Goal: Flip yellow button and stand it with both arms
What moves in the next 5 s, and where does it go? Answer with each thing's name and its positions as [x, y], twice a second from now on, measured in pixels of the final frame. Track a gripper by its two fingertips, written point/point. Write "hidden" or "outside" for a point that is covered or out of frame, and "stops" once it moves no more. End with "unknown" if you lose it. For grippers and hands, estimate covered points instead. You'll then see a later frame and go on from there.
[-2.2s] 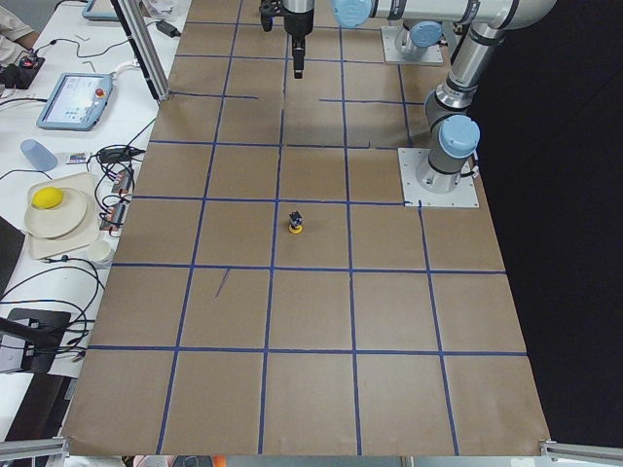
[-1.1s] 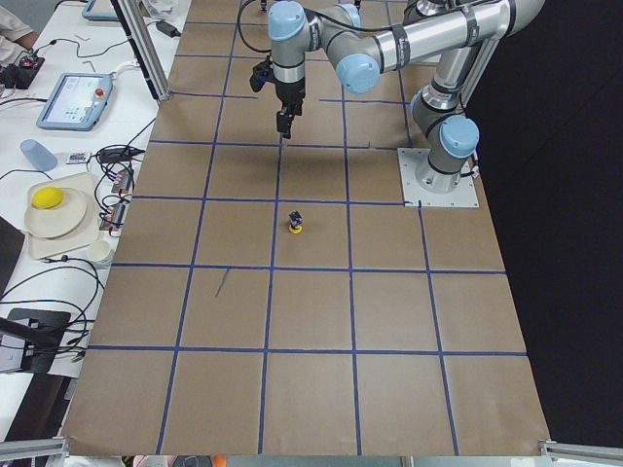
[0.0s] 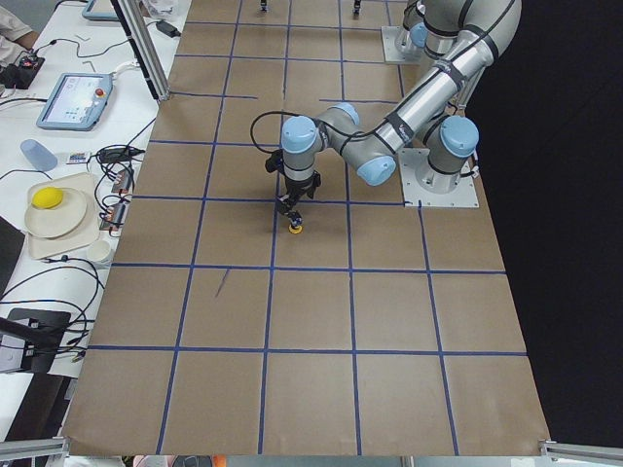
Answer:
yellow push button with black body: [295, 223] [295, 223] [295, 221] [292, 195] [290, 169] [286, 116] hidden hidden hidden hidden hidden
robot's left gripper: [290, 216]/[310, 199] [285, 226]/[306, 212] [288, 227]/[304, 216] [288, 215]/[296, 210] [288, 176]/[294, 169] [286, 121]/[290, 112] [289, 62]/[290, 51] [288, 21]/[287, 9] outside stops

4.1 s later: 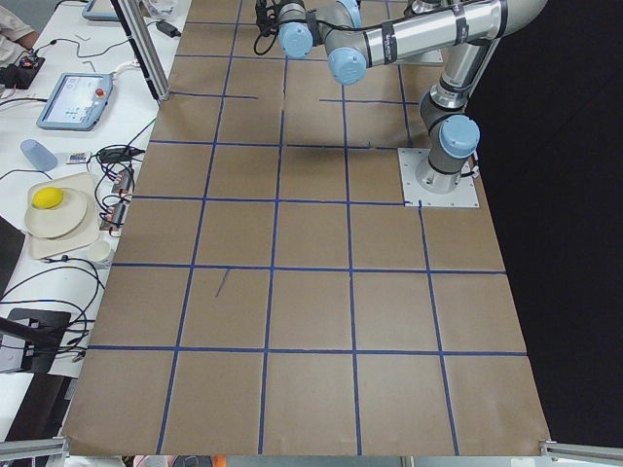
robot's left gripper: outside outside outside outside outside outside outside [289, 7]/outside [288, 32]/[283, 3] [283, 69]/[279, 43] [281, 91]/[280, 70]

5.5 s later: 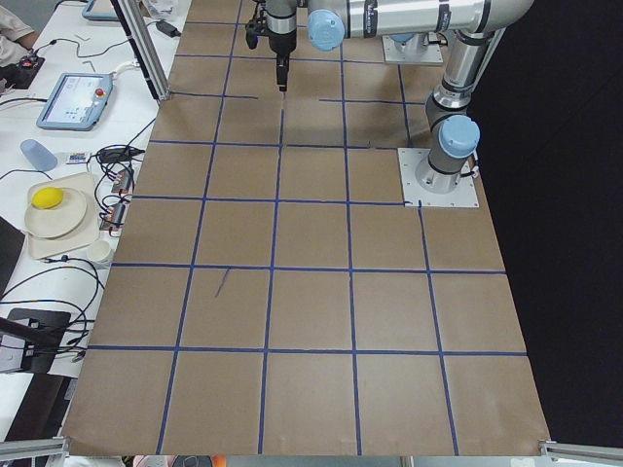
robot's right gripper: outside outside outside [295, 2]/outside [297, 6]/outside [299, 7]/outside [302, 3]/outside outside outside outside outside

